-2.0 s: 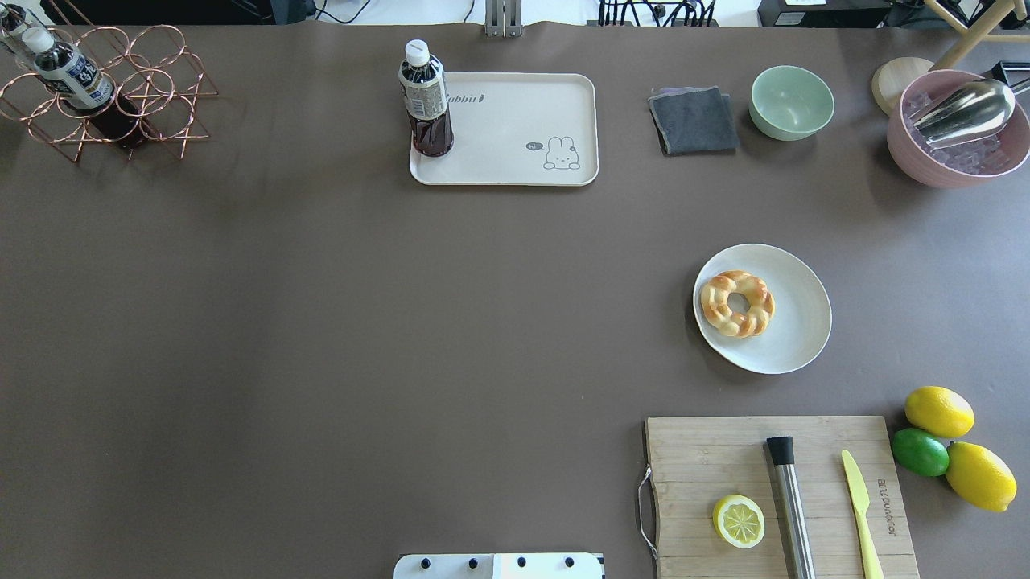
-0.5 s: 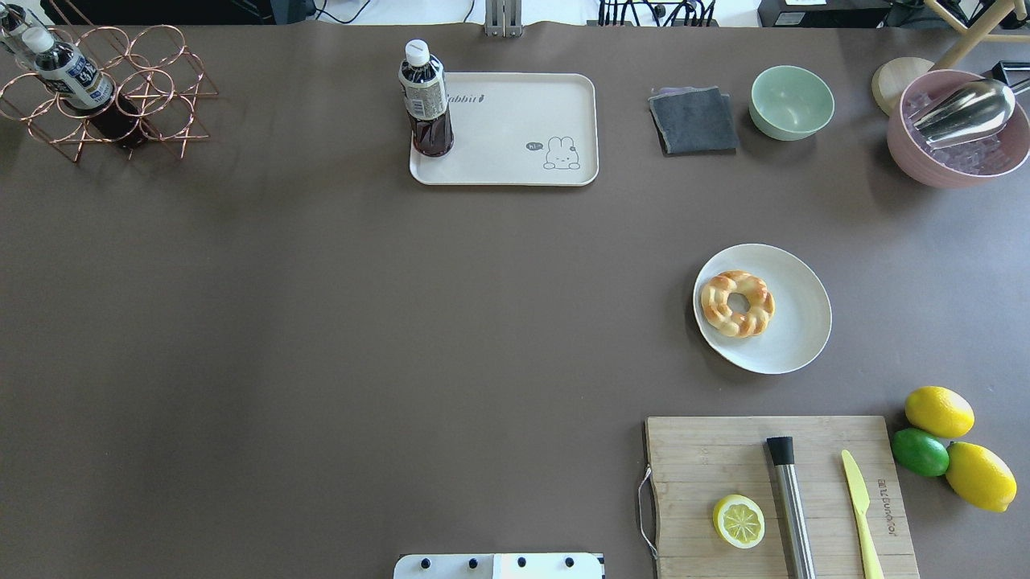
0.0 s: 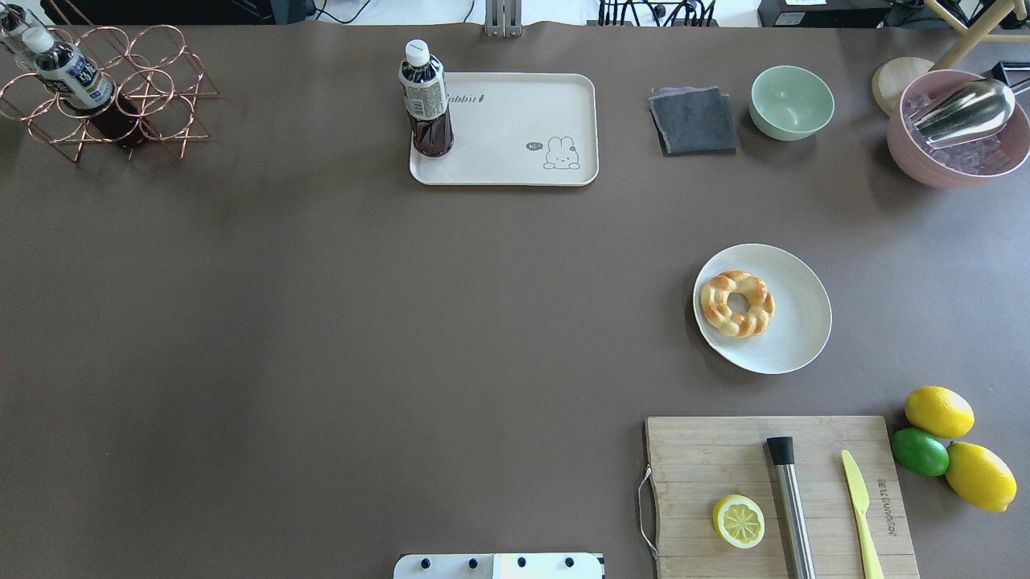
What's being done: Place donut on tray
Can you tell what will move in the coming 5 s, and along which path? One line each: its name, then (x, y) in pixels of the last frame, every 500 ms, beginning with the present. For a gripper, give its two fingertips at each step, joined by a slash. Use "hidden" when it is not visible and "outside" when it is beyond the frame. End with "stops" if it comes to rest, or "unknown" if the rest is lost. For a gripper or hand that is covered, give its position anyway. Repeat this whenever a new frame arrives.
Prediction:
black robot gripper: outside outside outside outside outside outside outside (941, 159)/(992, 174) (860, 188)/(919, 202) (831, 236)/(888, 249) (803, 284)/(858, 295)

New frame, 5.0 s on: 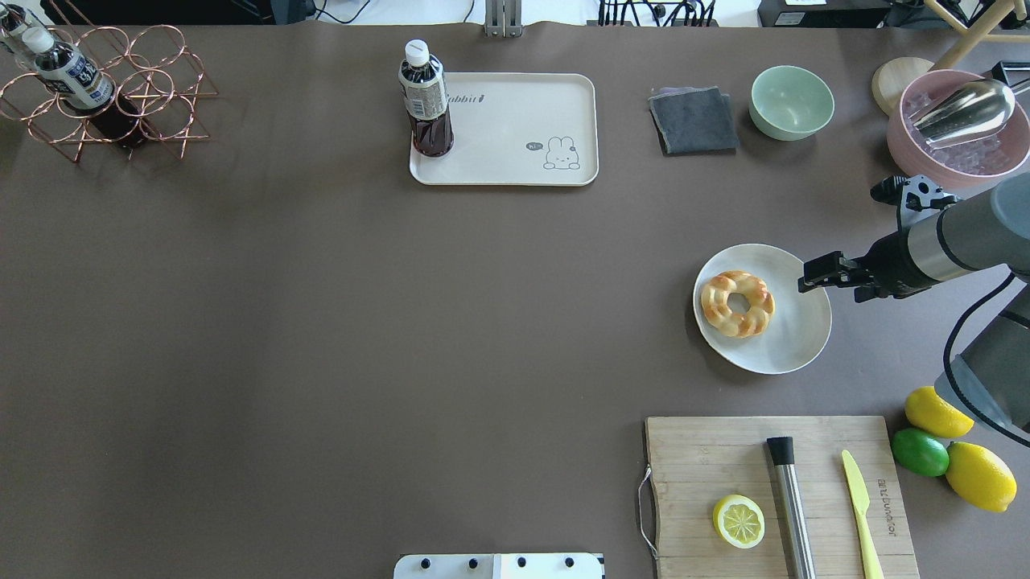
braided golden donut: (737, 304) (735, 297) (733, 291) (730, 279) (728, 220) (668, 180) (590, 145) (512, 111) (506, 109) (513, 113) (515, 111)
round white plate: (761, 309) (760, 303) (758, 298) (756, 287) (754, 228) (691, 187) (609, 151) (528, 116) stops
black robot gripper: (801, 286)/(856, 298) (807, 288)/(846, 298) (812, 291)/(835, 298) (817, 288)/(826, 293) (816, 236)/(824, 239) (751, 196)/(759, 200) (667, 159)/(673, 164) (583, 123)/(588, 129) (573, 119)/(584, 126) (574, 120)/(592, 129) (560, 94)/(607, 115)

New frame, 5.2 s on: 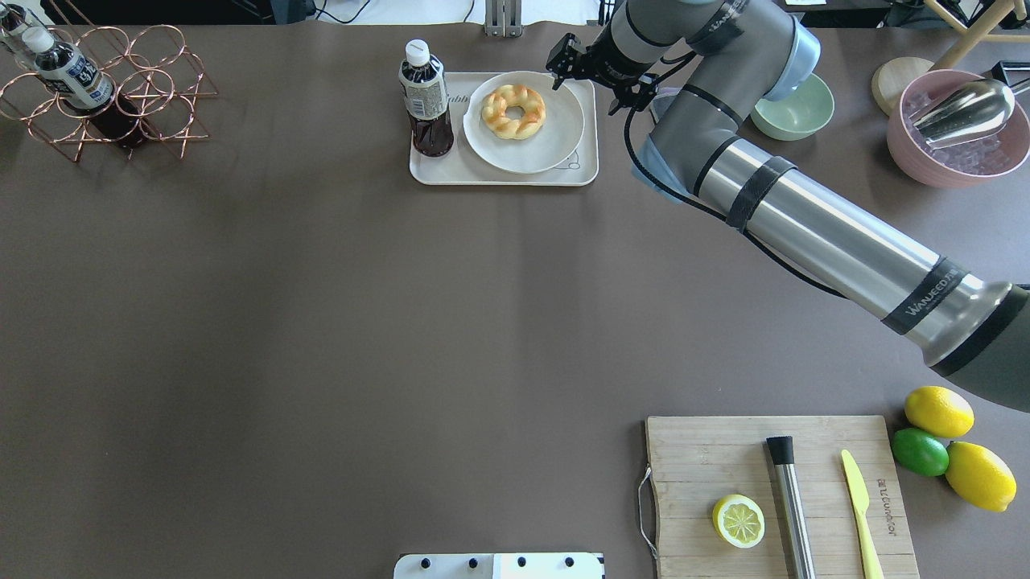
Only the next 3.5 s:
black robot gripper: (555, 85)/(612, 111) (682, 114)/(745, 127) (808, 143)/(879, 143) outside outside outside outside outside

